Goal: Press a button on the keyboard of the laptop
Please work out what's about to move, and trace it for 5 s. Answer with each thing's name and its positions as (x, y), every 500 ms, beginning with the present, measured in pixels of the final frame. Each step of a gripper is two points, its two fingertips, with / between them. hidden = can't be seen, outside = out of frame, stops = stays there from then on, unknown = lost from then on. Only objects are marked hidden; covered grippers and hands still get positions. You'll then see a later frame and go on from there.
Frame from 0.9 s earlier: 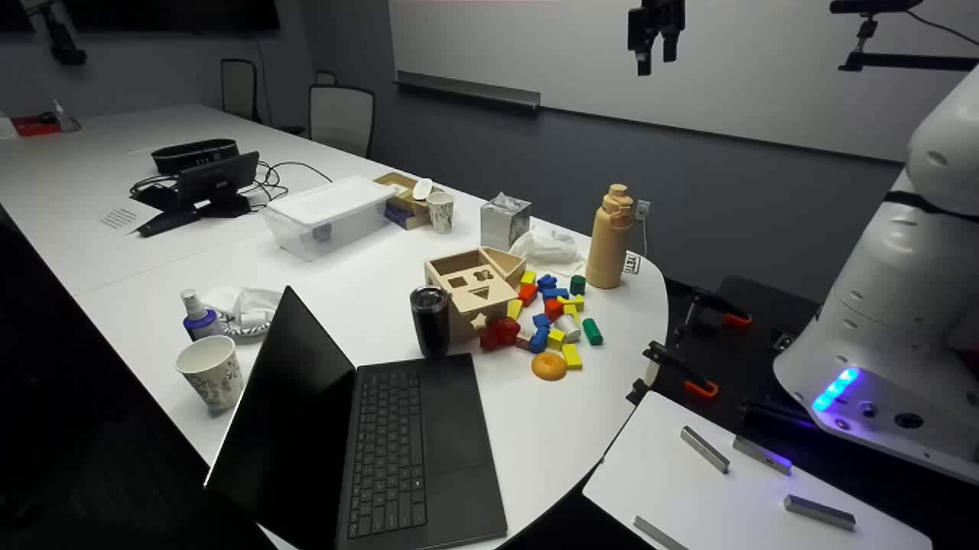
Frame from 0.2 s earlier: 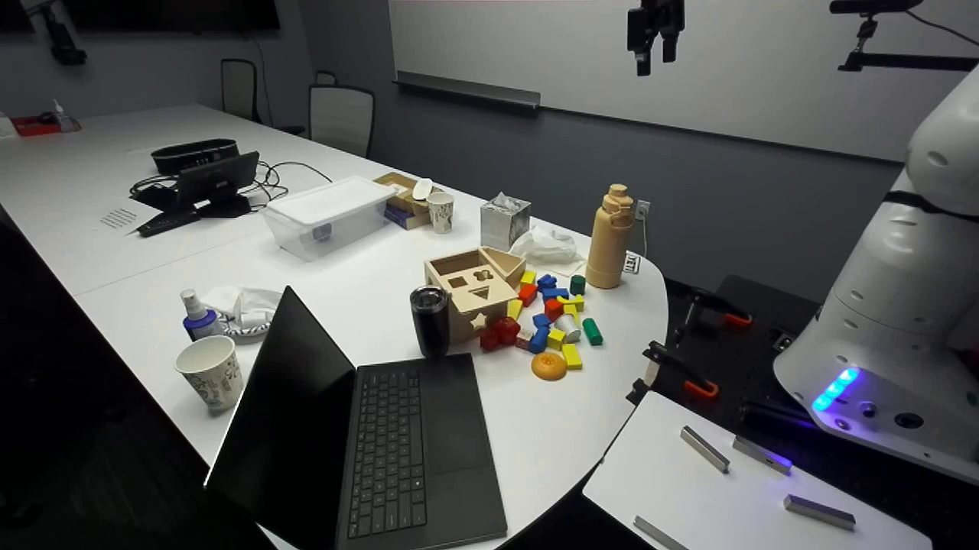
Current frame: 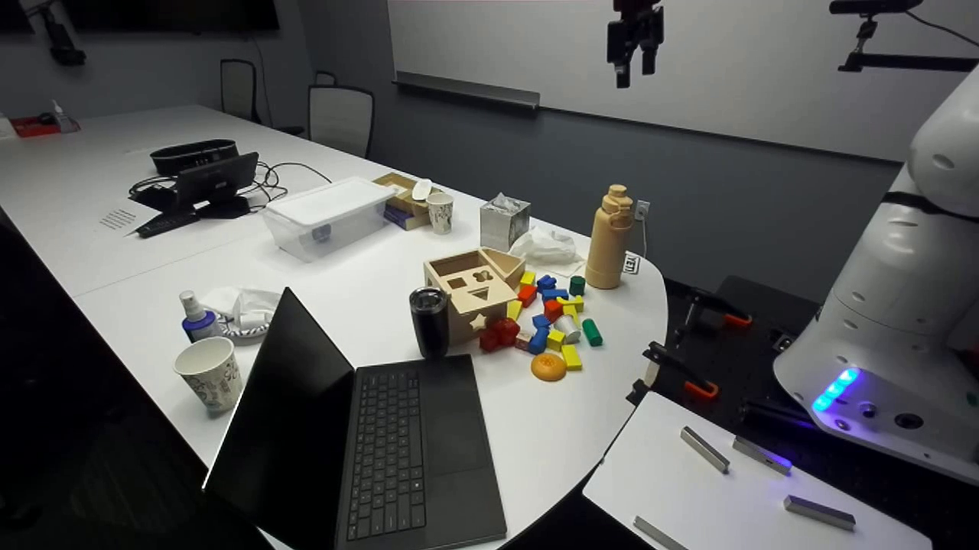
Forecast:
gripper: (645, 74)/(623, 87) (552, 141)/(527, 158) (493, 229)/(463, 253) (454, 302)/(439, 317) (435, 360)/(435, 360) (422, 389)/(422, 389) (409, 404)/(409, 405) (409, 408)/(409, 408) (390, 396)/(390, 396) (377, 347)/(377, 347) (397, 287)/(392, 294)

